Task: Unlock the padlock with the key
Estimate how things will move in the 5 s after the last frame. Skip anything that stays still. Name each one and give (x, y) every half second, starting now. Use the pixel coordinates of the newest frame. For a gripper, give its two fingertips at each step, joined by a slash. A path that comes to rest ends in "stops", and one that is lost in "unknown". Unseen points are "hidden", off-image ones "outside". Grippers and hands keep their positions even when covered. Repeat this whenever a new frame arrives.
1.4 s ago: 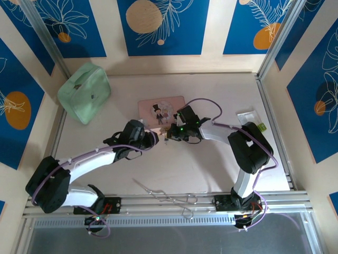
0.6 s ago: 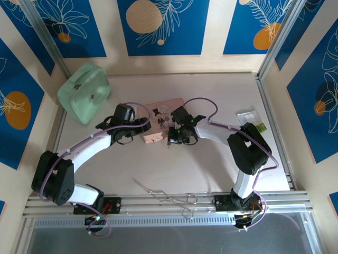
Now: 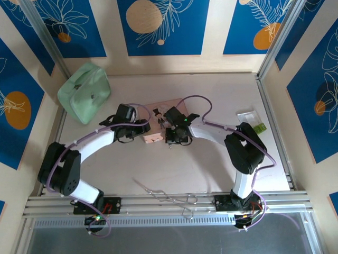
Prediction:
small silver key: (170, 146) (170, 144) (169, 142) (169, 141) (168, 141) hidden hidden (163, 136) stops
robot's left gripper: (139, 131)/(148, 127) (142, 127)/(149, 125) (143, 124)/(149, 122) (142, 125)/(148, 123) (143, 125)/(148, 123) (143, 125)/(148, 123) (142, 128)/(147, 126) (141, 128)/(146, 126) (143, 131)/(148, 128) (140, 131)/(145, 129) (138, 132)/(145, 129)
robot's right gripper: (172, 141)/(172, 141) (171, 141)/(177, 140) (182, 137)/(183, 137) (177, 137)/(178, 137) (172, 139)/(173, 139) (166, 136)/(166, 136) (164, 138)/(170, 137) (174, 138)/(183, 137) (176, 134)/(185, 134) (186, 136)/(194, 137) (184, 135)/(193, 137)

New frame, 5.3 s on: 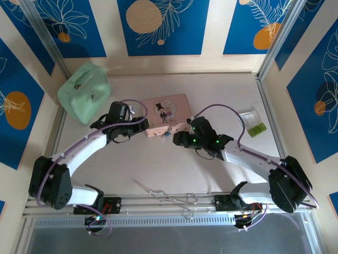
robot's right gripper: (176, 138)/(183, 139) (169, 144)/(176, 144) (170, 137)/(177, 138) (168, 138)/(175, 138) (167, 133)/(174, 133) (166, 134)/(171, 133) (167, 133)/(172, 133) (168, 134)/(173, 135) (166, 138)/(176, 137) (169, 131)/(175, 130) (169, 133)/(175, 133)

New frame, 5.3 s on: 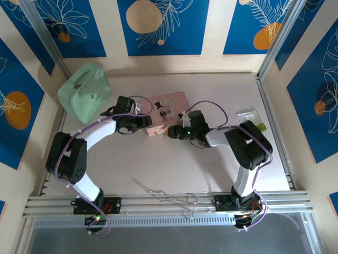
robot's right gripper: (168, 132)/(175, 132) (168, 132)/(174, 132) (167, 134)/(173, 133) (167, 134)/(174, 133) (165, 131)/(172, 130) (165, 133)/(170, 132) (166, 133)/(168, 133) (168, 134)/(169, 134) (167, 138)/(167, 138) stops

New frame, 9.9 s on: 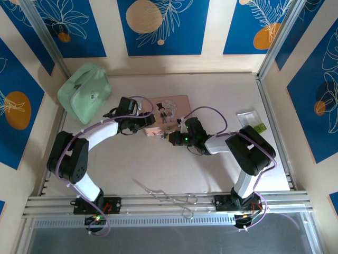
small blue padlock: (167, 135) (167, 135) (167, 135) (167, 135) (168, 135) (168, 135) (168, 135) (170, 135) (173, 136) (182, 146) (186, 148)
small silver key: (162, 137) (162, 137) (162, 137) (162, 137) (162, 137) (162, 137) (162, 137) (164, 137) (167, 137) (177, 148) (180, 151)
robot's right gripper: (170, 137)/(170, 137) (170, 138)/(170, 138) (170, 137)/(170, 137) (170, 137)/(170, 137) (171, 137)/(171, 137) (171, 137)/(171, 137) (171, 137)/(171, 137) (171, 137)/(171, 137) (174, 137)/(174, 137) (184, 148)/(184, 148) (190, 147)/(190, 147)

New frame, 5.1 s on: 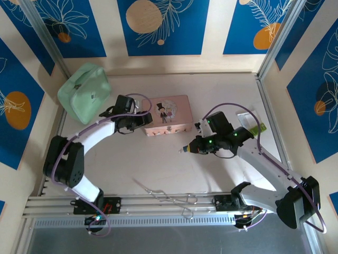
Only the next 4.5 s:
small blue padlock: (186, 149) (181, 159) (176, 162) (171, 166) (169, 167) stops
small silver key: (181, 151) (175, 162) (171, 166) (167, 171) (165, 173) stops
robot's left gripper: (141, 124)/(151, 120) (138, 124)/(147, 121) (139, 131)/(147, 128) (139, 130)/(148, 127) (138, 128)/(147, 124) (120, 99)/(137, 97) (96, 117)/(117, 117) (94, 117)/(113, 117) (97, 121)/(116, 121) (97, 120)/(116, 120)
robot's right gripper: (190, 150)/(190, 150) (184, 161)/(184, 161) (174, 163)/(174, 163) (171, 168)/(175, 168) (172, 157)/(178, 155) (208, 120)/(222, 121) (223, 130)/(243, 136) (232, 126)/(251, 132) (217, 118)/(234, 120) (215, 117)/(232, 117)

